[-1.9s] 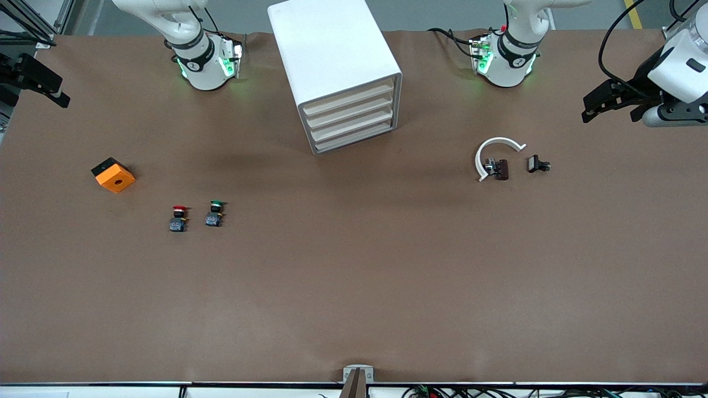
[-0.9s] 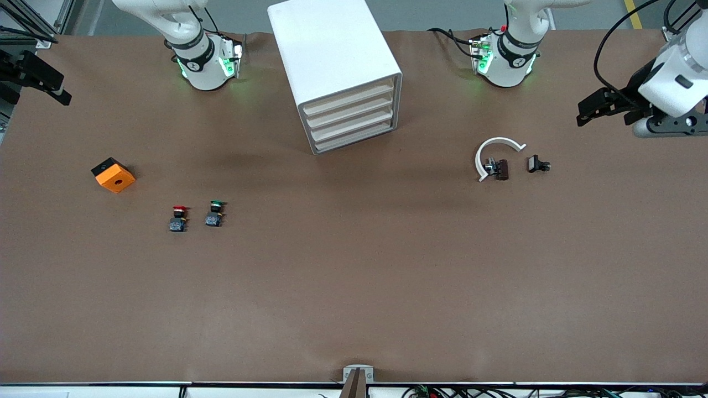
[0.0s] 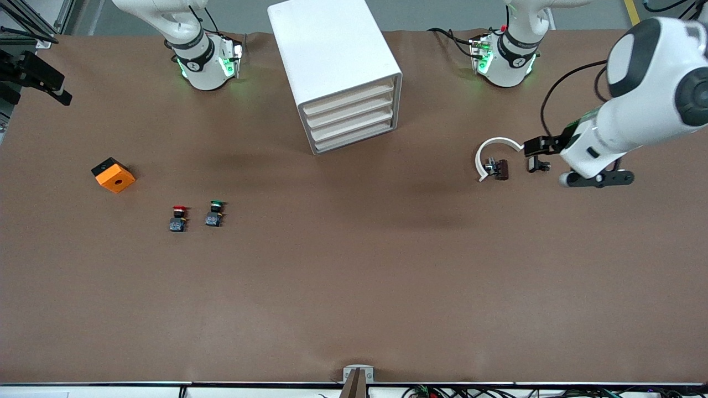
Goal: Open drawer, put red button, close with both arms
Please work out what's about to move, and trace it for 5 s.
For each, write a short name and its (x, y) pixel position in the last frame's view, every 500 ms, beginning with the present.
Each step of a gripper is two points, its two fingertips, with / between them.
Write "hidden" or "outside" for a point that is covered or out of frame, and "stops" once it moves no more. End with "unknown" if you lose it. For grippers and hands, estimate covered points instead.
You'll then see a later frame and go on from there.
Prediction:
robot's left gripper: (528, 153)/(565, 152) (483, 173)/(517, 168) (455, 184)/(486, 174) (431, 195)/(455, 175) (422, 183)/(440, 159) (425, 162)/(440, 137) (416, 164)/(426, 140) (407, 153)/(413, 133) (398, 143)/(401, 125) (392, 132)/(393, 115) (388, 124)/(388, 107)

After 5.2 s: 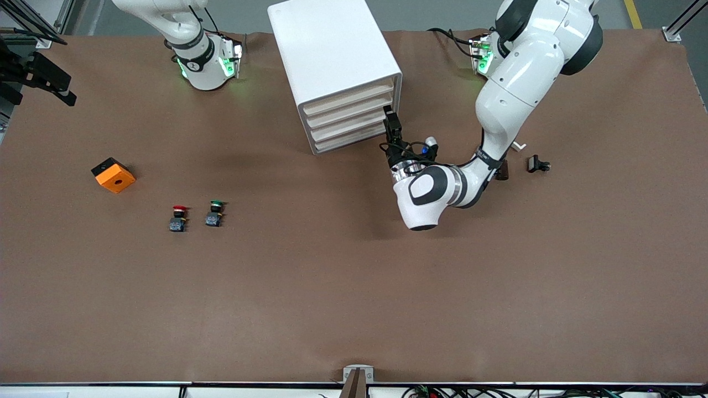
red push button: (178, 219) (178, 219) (178, 219) (178, 219) (178, 219) (178, 219) (178, 219) (178, 219) (178, 219) (175, 218) (165, 210)
white cabinet drawer: (344, 98) (344, 98) (344, 98) (345, 100) (346, 102) (349, 108) (352, 114) (354, 119) stops
robot's left gripper: (386, 118)/(386, 106) (382, 110)/(382, 99) (378, 102)/(378, 97) (379, 101)/(379, 98) (382, 107)/(382, 104) (389, 117)/(388, 114) (392, 122)/(392, 119) (397, 129)/(397, 126) (406, 139)/(406, 136) (408, 141)/(408, 138) (421, 160)/(423, 143)
robot's right gripper: (22, 100)/(73, 102) (53, 131)/(98, 132) (61, 165)/(105, 166) (70, 180)/(111, 182) (90, 192)/(124, 197) (121, 209)/(152, 213) (143, 228)/(173, 231) (157, 231)/(184, 234) (166, 221)/(191, 223) (172, 219)/(184, 220) (153, 211)/(166, 213)

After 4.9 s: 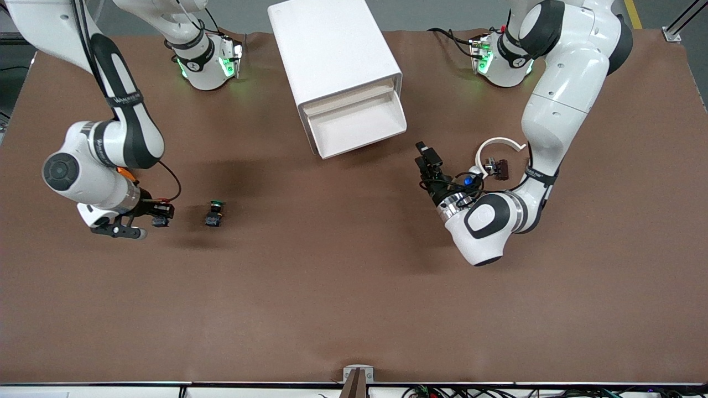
red push button: (161, 213) (186, 192) (247, 161) (308, 130) (339, 125) (362, 126) (372, 124) stops
robot's left gripper: (418, 157)/(419, 143) (431, 175)/(440, 150) (434, 197)/(452, 171) (442, 204)/(469, 185) (450, 218)/(480, 205) (460, 220)/(493, 210) (497, 207)/(532, 207) (536, 190)/(573, 192) (543, 169)/(583, 173) (521, 163)/(562, 167) (485, 162)/(522, 166)
robot's right gripper: (156, 213)/(169, 215) (180, 191)/(192, 197) (248, 158)/(257, 169) (307, 126)/(313, 137) (339, 120)/(342, 132) (362, 122)/(365, 134) (373, 119)/(376, 131) (375, 118)/(378, 129) (375, 118)/(378, 129) (374, 112)/(380, 139) (374, 113)/(379, 141)

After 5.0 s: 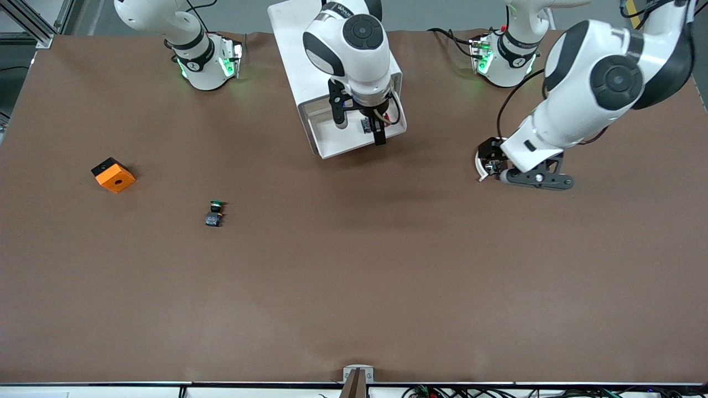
white cabinet drawer: (355, 121) (355, 121) (355, 121) (355, 121) (355, 121) (355, 121) (355, 120) (350, 112) (346, 103) stops
robot's left gripper: (485, 162)/(522, 166) (442, 176)/(476, 177) (412, 186)/(444, 182) (389, 187)/(420, 179) (373, 185)/(403, 175) (356, 169)/(385, 160) (346, 159)/(374, 149) (338, 151)/(365, 139) (332, 140)/(359, 129) (328, 135)/(354, 122) (325, 132)/(351, 118)
robot's right gripper: (374, 113)/(380, 141) (351, 124)/(360, 155) (301, 154)/(317, 185) (237, 179)/(262, 205) (157, 191)/(193, 203) (88, 195)/(129, 195) (48, 183)/(93, 183) (33, 164)/(81, 164) (40, 140)/(88, 140) (45, 129)/(94, 127) (30, 132)/(79, 132)

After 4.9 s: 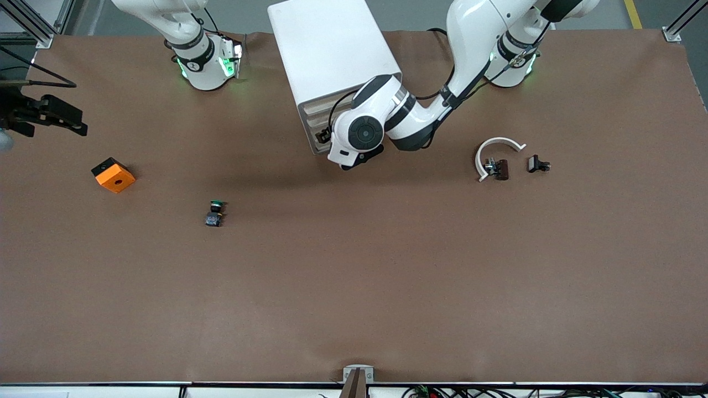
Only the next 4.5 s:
robot's left gripper: (325, 132)/(351, 118) (325, 133)/(351, 119) (349, 170)/(376, 156) (393, 193)/(422, 179) (453, 191)/(487, 184) (493, 177)/(529, 175) (530, 156)/(568, 158) (568, 133)/(607, 132) (585, 125)/(627, 124) (590, 128)/(633, 128)
robot's right gripper: (34, 132)/(84, 131) (13, 130)/(60, 132) (21, 120)/(65, 122) (14, 118)/(60, 120) (9, 116)/(56, 118) stops

